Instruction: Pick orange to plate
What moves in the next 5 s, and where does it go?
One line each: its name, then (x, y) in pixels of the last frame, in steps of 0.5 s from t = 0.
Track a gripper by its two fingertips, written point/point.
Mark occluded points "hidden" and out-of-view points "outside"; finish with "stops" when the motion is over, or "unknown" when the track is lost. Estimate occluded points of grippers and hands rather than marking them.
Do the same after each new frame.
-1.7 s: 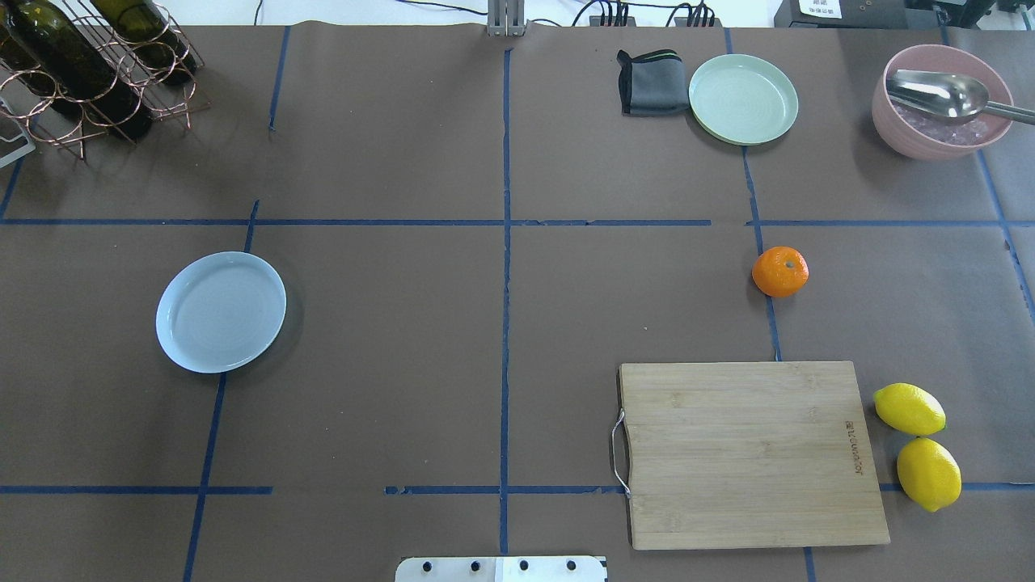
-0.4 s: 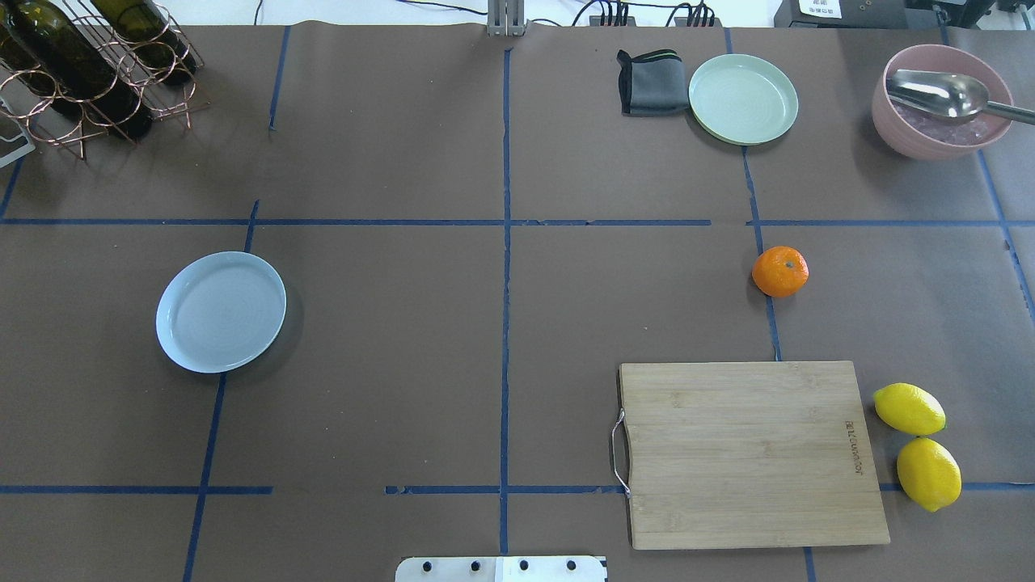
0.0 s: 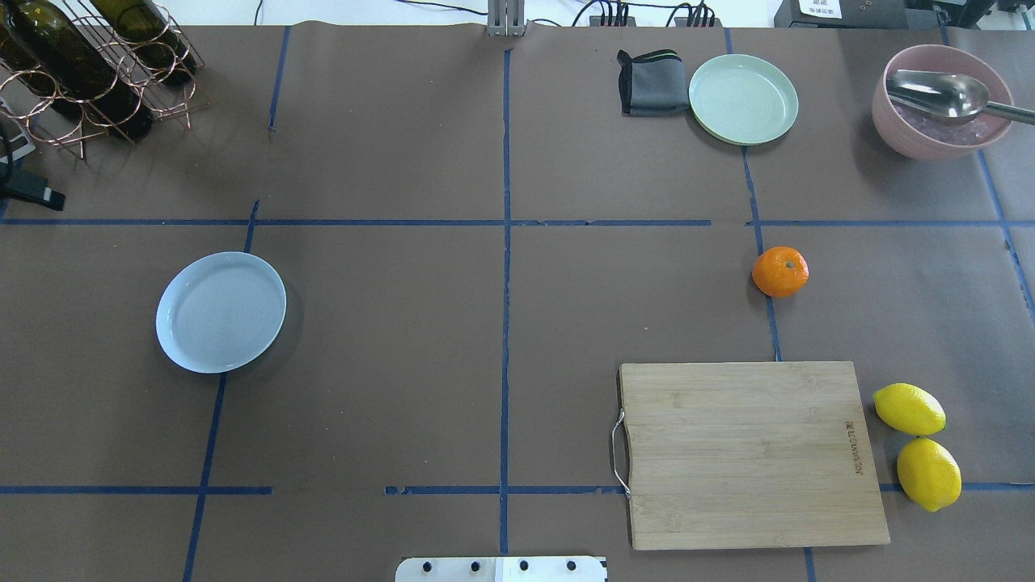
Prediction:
light blue plate: (222, 312) (222, 312) (222, 312) (222, 312) (220, 312) (217, 312) (216, 317) (221, 317) (285, 279) (395, 245) (475, 268)
robot's left gripper: outside/(55, 203) (102, 260)/(158, 258) (137, 291)/(191, 290) (142, 299)/(188, 298) (152, 307)/(189, 307) (164, 310)/(179, 310) (154, 316)/(155, 316) (161, 312)/(162, 312) (199, 276)/(200, 276) (335, 251)/(336, 251) (432, 286)/(433, 285)
robot's right gripper: outside outside outside outside outside outside outside outside outside outside (1015, 140)/outside

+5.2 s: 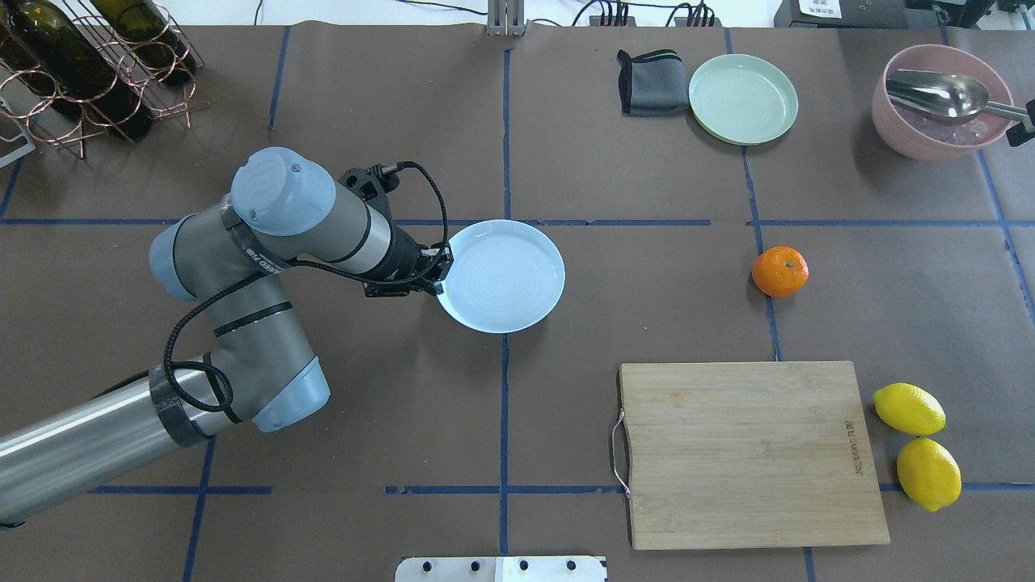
orange: (779, 272) (779, 272) (779, 272) (779, 272) (779, 272) (779, 272) (779, 272) (777, 270) (748, 252) (653, 251) (580, 264)
robot's left gripper: (437, 291)/(438, 290) (414, 284)/(444, 272) (340, 246)/(394, 227) (262, 198)/(326, 189) (230, 179)/(294, 173) (227, 178)/(292, 172) (221, 182)/(286, 176) (218, 184)/(283, 179) (185, 170)/(250, 174) (73, 141)/(138, 163) outside/(23, 192)
robot's right gripper: (1005, 142)/outside (937, 164)/(999, 167) (847, 194)/(909, 195) (782, 244)/(842, 240) (760, 266)/(818, 259) (755, 271)/(813, 263) (751, 272)/(807, 264) (752, 270)/(797, 264) (723, 252)/(769, 245) (632, 242)/(680, 239) (545, 262)/(592, 258)

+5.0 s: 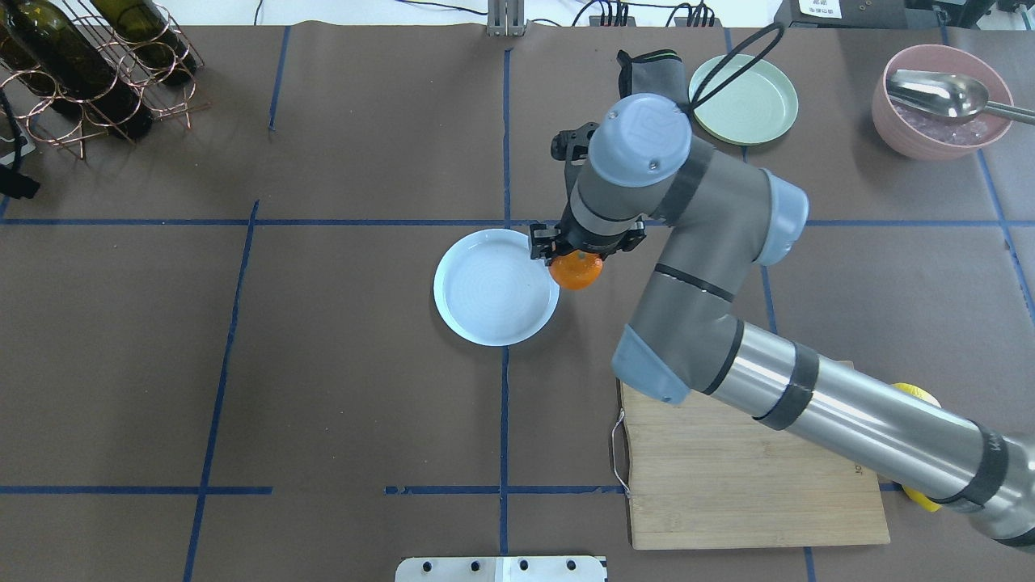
orange: (576, 265) (529, 274) (505, 279) stops
robot's left gripper: outside/(15, 192) outside outside outside outside outside outside outside outside stops
robot's right gripper: (541, 264)/(588, 259) (499, 277)/(546, 270) (481, 277)/(527, 269) (466, 272)/(523, 263) (510, 213)/(573, 206) (691, 166)/(756, 153) (889, 141)/(949, 123) (1020, 170)/outside outside outside outside

